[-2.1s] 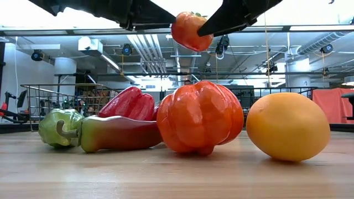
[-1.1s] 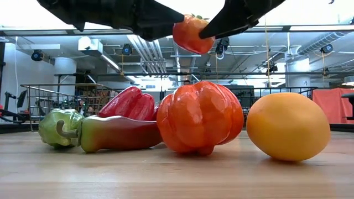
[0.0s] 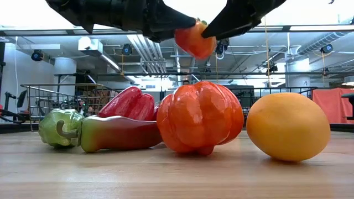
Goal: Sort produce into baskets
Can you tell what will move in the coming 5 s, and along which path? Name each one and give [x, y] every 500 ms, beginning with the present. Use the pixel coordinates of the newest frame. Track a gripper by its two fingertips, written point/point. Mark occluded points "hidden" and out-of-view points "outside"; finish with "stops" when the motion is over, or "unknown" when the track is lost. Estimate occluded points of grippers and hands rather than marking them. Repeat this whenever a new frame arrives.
red tomato: [195, 39] [166, 46] [117, 63] [92, 83] [90, 99] [88, 107] [88, 108] [88, 108] [88, 111] [88, 113] [88, 114]
robot's left gripper: [194, 31]/[194, 24] [165, 36]/[169, 35] [103, 49]/[114, 50] [91, 78]/[102, 80] [89, 93]/[100, 97] [89, 101]/[99, 106] [89, 102]/[100, 107] [88, 101]/[100, 107] [88, 101]/[100, 107] [87, 101]/[102, 108] [94, 86]/[107, 91]
robot's right gripper: [203, 36]/[206, 41] [206, 19]/[210, 28] [207, 21]/[210, 29] [207, 21]/[211, 30] [207, 21]/[211, 30] [209, 27]/[213, 35] stops

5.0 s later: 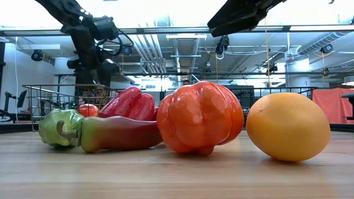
red tomato: [88, 114] [87, 114] [87, 114] [86, 114] [81, 114] [76, 115] [72, 117] [69, 118] stops
robot's left gripper: [94, 86]/[107, 91] [101, 95]/[102, 95] [95, 100]/[95, 100] [91, 105]/[91, 105] [82, 104]/[82, 104] [76, 101]/[76, 101] [82, 92]/[82, 92] [112, 52]/[112, 52] [128, 36]/[128, 36] [145, 49]/[145, 49] [149, 61]/[149, 61]
robot's right gripper: [209, 27]/[213, 35] [210, 28]/[214, 36] [211, 30]/[215, 38] [211, 30]/[215, 38] [211, 30]/[215, 38] [211, 30]/[215, 38] [211, 30]/[215, 38] [211, 34]/[217, 40] [209, 25]/[213, 33] [266, 44]/[255, 60] [288, 55]/[266, 71]

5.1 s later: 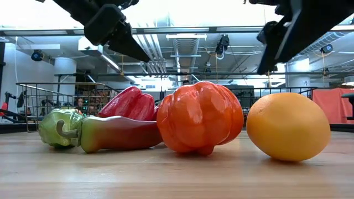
robot's left gripper: [149, 61]/[149, 61] [148, 63]/[148, 63] [133, 44]/[133, 44] [122, 47]/[122, 47] [120, 31]/[120, 31] [122, 37]/[122, 36] [132, 64]/[127, 64] [136, 71]/[130, 72] [146, 64]/[141, 66] [152, 61]/[148, 62] [153, 60]/[149, 61]
robot's right gripper: [279, 61]/[260, 73] [199, 65]/[198, 68] [179, 55]/[180, 61] [168, 60]/[172, 64] [169, 61]/[171, 64] [169, 62]/[173, 65] [196, 60]/[195, 63] [208, 56]/[210, 60] [204, 77]/[210, 78] [194, 83]/[201, 82] [211, 97]/[215, 91]

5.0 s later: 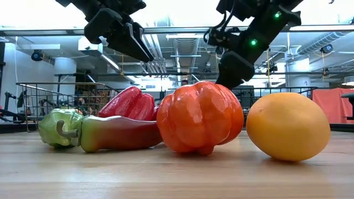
orange fruit: hidden hidden hidden hidden hidden [217, 90] [230, 57] [239, 83] [245, 102] [246, 108] [246, 115]
robot's left gripper: [153, 60]/[149, 61] [153, 60]/[150, 61] [154, 59]/[150, 60] [154, 60]/[150, 61] [154, 60]/[151, 61] [155, 59]/[153, 58] [162, 49]/[162, 46] [162, 49]/[163, 45] [160, 51]/[161, 48] stops
robot's right gripper: [211, 97]/[215, 91] [218, 104]/[221, 97] [226, 117]/[229, 108] [223, 132]/[227, 121] [219, 128]/[223, 121] [220, 95]/[225, 93] [232, 60]/[241, 59] [242, 89]/[252, 89] [246, 106]/[255, 105] [252, 111]/[261, 110] [251, 113]/[263, 110]

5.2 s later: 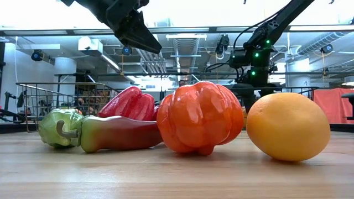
green bumpy gourd: [63, 128] [63, 128] [63, 128] [63, 128] [63, 128] [63, 128] [63, 128] [59, 128] [67, 107] [92, 55] [96, 57]
robot's left gripper: [159, 52]/[161, 50] [150, 62]/[151, 59] [132, 69]/[128, 64] [112, 74]/[104, 68] [86, 72]/[57, 62] [72, 99]/[18, 97] [81, 117]/[27, 128] [78, 126]/[36, 136] [68, 103]/[43, 106] [110, 21]/[108, 22] [94, 58]/[100, 58]
robot's right gripper: [250, 112]/[263, 110] [242, 85]/[255, 86] [236, 67]/[246, 72] [243, 68]/[254, 73] [239, 64]/[250, 71] [240, 65]/[250, 71] [242, 68]/[252, 74] [244, 75]/[254, 80] [243, 75]/[253, 80] [240, 73]/[250, 78] [235, 69]/[245, 75]

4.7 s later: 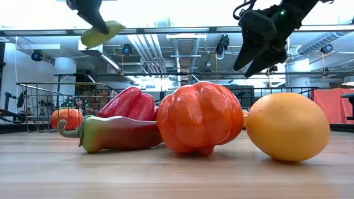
green bumpy gourd: [102, 34] [92, 73] [92, 90] [91, 93] [95, 90] [117, 58] [151, 8] [166, 11] [177, 11] [202, 23] [222, 32]
robot's left gripper: [104, 33]/[107, 34] [92, 73]/[98, 73] [90, 88]/[98, 89] [90, 93]/[98, 94] [91, 93]/[98, 94] [123, 59]/[128, 57] outside [170, 10]/[170, 0] [174, 5]/outside [172, 8]/outside [151, 31]/[155, 18]
robot's right gripper: [236, 70]/[246, 76] [236, 69]/[245, 75] [236, 69]/[245, 75] [236, 69]/[245, 75] [234, 68]/[243, 74] [222, 57]/[231, 64] [192, 9]/[197, 25] [166, 6]/[177, 18] [168, 8]/[176, 17] [175, 13]/[181, 19] [236, 51]/[243, 52]

